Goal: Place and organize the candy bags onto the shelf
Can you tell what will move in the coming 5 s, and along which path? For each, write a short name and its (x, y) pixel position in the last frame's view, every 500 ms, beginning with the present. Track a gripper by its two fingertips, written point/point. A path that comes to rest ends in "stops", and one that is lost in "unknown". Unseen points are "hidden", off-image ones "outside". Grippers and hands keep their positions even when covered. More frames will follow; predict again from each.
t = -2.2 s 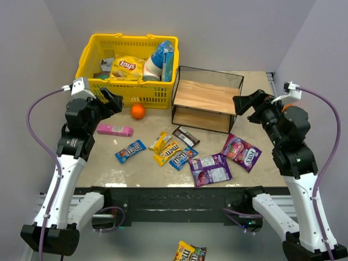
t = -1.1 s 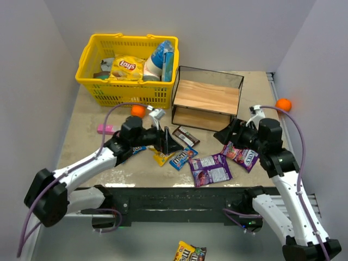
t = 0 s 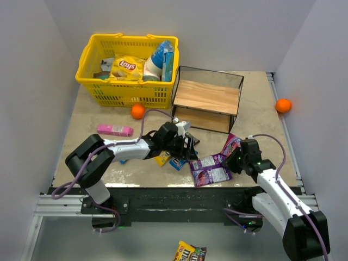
purple candy bag with white labels: (210, 170) (209, 170) (209, 170) (209, 170) (202, 166) (191, 147) (187, 115) (194, 98) (195, 94) stops
robot's left gripper: (187, 156)/(197, 159) (187, 173)/(197, 172) (193, 176)/(200, 171) (200, 176)/(203, 171) (196, 169)/(196, 169) (186, 151)/(186, 151) (186, 122)/(186, 122) (189, 103)/(189, 103) (192, 98)/(192, 98) (191, 101)/(193, 94) (186, 107)/(191, 98)
robot's right gripper: (221, 163)/(223, 165) (220, 162)/(221, 164) (220, 162)/(221, 164) (219, 164)/(219, 165) (219, 158)/(221, 161) (222, 141)/(229, 147) (223, 139)/(233, 146) (223, 140)/(233, 147) (223, 140)/(233, 147) (224, 141)/(235, 148) (225, 141)/(236, 148)

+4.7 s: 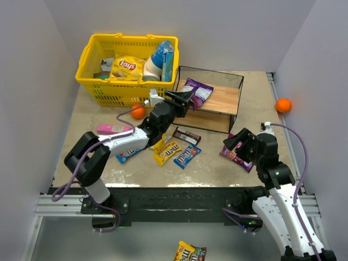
robot's left gripper: (190, 101)/(193, 92) (186, 112)/(190, 105) (192, 110)/(192, 110) (193, 113)/(195, 112) (181, 135)/(192, 133) (179, 139)/(192, 141) (177, 141)/(191, 143) (181, 150)/(194, 153) (180, 145)/(193, 148) (174, 136)/(187, 141) (173, 137)/(186, 142)
robot's right gripper: (225, 141)/(235, 149) (225, 140)/(235, 147) (225, 138)/(234, 146) (226, 138)/(236, 146) (233, 143)/(242, 150) (231, 144)/(239, 149) (222, 149)/(222, 149) (227, 146)/(240, 154) (253, 146)/(263, 163) (242, 151)/(249, 164) (244, 156)/(244, 156)

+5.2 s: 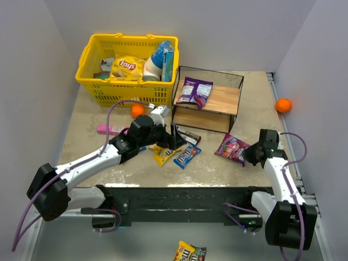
purple and pink Fox's berries bag: (235, 151) (232, 146) (232, 123) (223, 102) (214, 83) (213, 90) (214, 96) (214, 98) (217, 97) (222, 96) (223, 97)
robot's left gripper: (173, 137)/(186, 142) (164, 131)/(180, 133) (162, 127)/(178, 129) stops
robot's right gripper: (243, 155)/(243, 155) (238, 144)/(239, 144) (241, 122)/(241, 122) (226, 90)/(226, 90) (225, 78)/(225, 78) (223, 87)/(223, 87) (225, 79)/(235, 77) (190, 95)/(202, 92) (202, 110)/(206, 110) (218, 106)/(222, 107) (203, 98)/(207, 98)

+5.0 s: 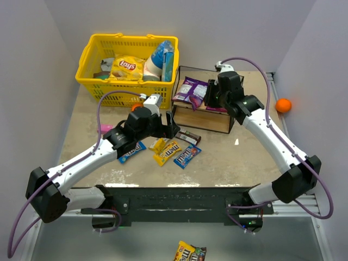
robot's left gripper: (163, 126)/(179, 128) (159, 125)/(176, 127) (158, 125)/(175, 127) (157, 124)/(175, 126) (150, 131)/(168, 132) (152, 150)/(168, 149) (154, 146)/(170, 146) (150, 137)/(166, 137) (147, 137)/(163, 137) stops
robot's right gripper: (204, 99)/(209, 99) (188, 99)/(189, 99) (198, 97)/(199, 97) (197, 95)/(201, 95) (196, 114)/(212, 113) (192, 151)/(203, 152) (187, 161)/(195, 166) (178, 167)/(184, 173) (183, 163)/(188, 168) (183, 162)/(186, 165) (185, 164)/(185, 164)

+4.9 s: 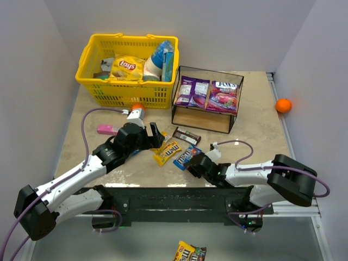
blue M&M's packet: (187, 157) (192, 147) (195, 131) (186, 123) (188, 124) (188, 125) (189, 125) (189, 123) (189, 120) (187, 116) (186, 113)
robot's left gripper: (147, 137)/(164, 137) (147, 138)/(164, 137) (148, 139)/(165, 139) (149, 140)/(165, 140) (149, 140)/(166, 140) (160, 139)/(175, 138) (175, 134)/(181, 129) (179, 134)/(184, 128) (184, 128)/(184, 128) (181, 123)/(181, 123) (179, 121)/(179, 121)
robot's right gripper: (185, 165)/(185, 165) (188, 153)/(188, 153) (190, 137)/(190, 137) (183, 129)/(183, 129) (184, 126)/(189, 126) (189, 127)/(194, 128) (200, 132)/(206, 133) (205, 138)/(211, 140) (206, 141)/(212, 143) (208, 141)/(214, 143) (213, 144)/(219, 146)

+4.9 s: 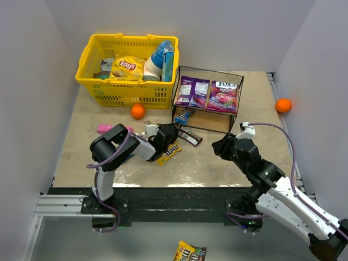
brown candy packet: (189, 136) (189, 136) (189, 136) (189, 136) (188, 136) (188, 136) (187, 137) (194, 137) (208, 134) (214, 127) (214, 123)
robot's left gripper: (180, 122)/(180, 122) (178, 120)/(178, 120) (182, 126)/(182, 125) (175, 130)/(179, 122) (156, 136)/(168, 130) (149, 139)/(165, 136) (147, 137)/(162, 134) (146, 136)/(161, 133) (145, 138)/(161, 135) stops
robot's right gripper: (213, 144)/(219, 145) (213, 145)/(219, 147) (209, 146)/(218, 148) (202, 142)/(213, 145) (196, 144)/(207, 151) (193, 136)/(199, 144) (193, 139)/(194, 141) (197, 140)/(197, 140) (209, 130)/(209, 130) (216, 123)/(216, 123) (215, 121)/(215, 121)

